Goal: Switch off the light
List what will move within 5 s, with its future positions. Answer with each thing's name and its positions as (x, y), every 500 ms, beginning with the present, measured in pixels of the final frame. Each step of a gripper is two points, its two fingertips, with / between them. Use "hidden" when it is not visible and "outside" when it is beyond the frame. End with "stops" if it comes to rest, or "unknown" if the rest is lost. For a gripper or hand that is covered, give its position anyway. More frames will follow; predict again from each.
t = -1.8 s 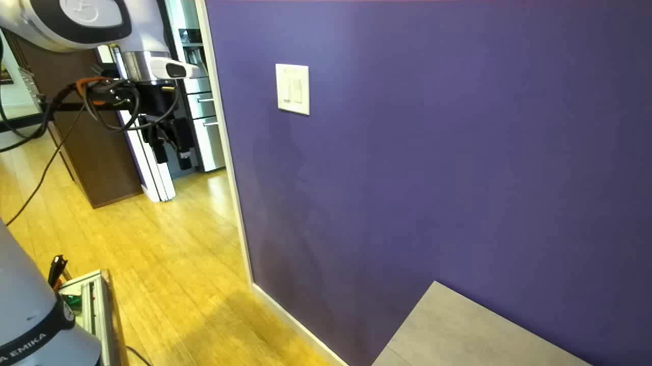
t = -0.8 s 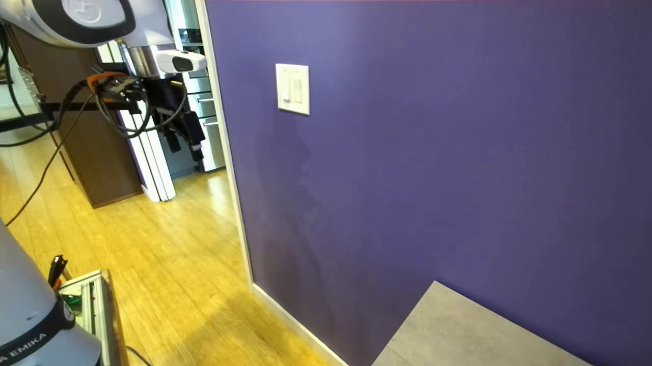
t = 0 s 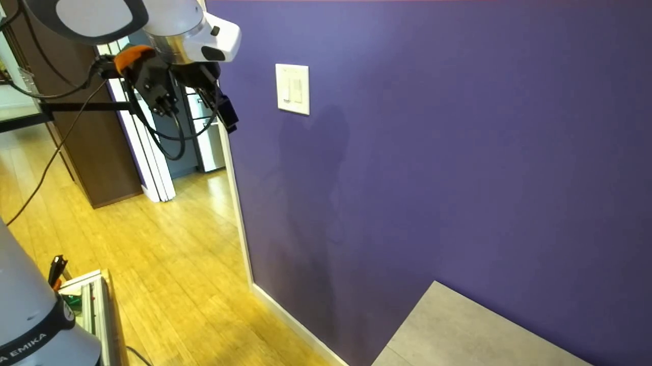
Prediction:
gripper: (232, 131)/(212, 107) (236, 111)/(217, 82) (235, 111)/(217, 81) (247, 102)/(237, 68) (263, 100)/(257, 67) (275, 107)/(271, 75) (281, 110)/(278, 78) (284, 114)/(282, 83) stops

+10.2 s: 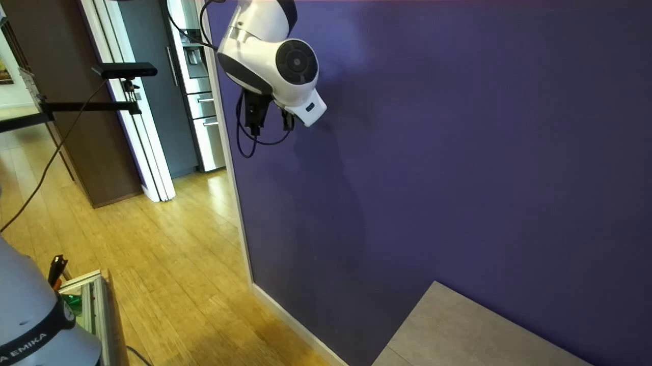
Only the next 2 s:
gripper: (286, 123)/(285, 93) (284, 121)/(283, 91) (261, 114)/(253, 86) (218, 94)/(210, 75) (188, 89)/(184, 83)

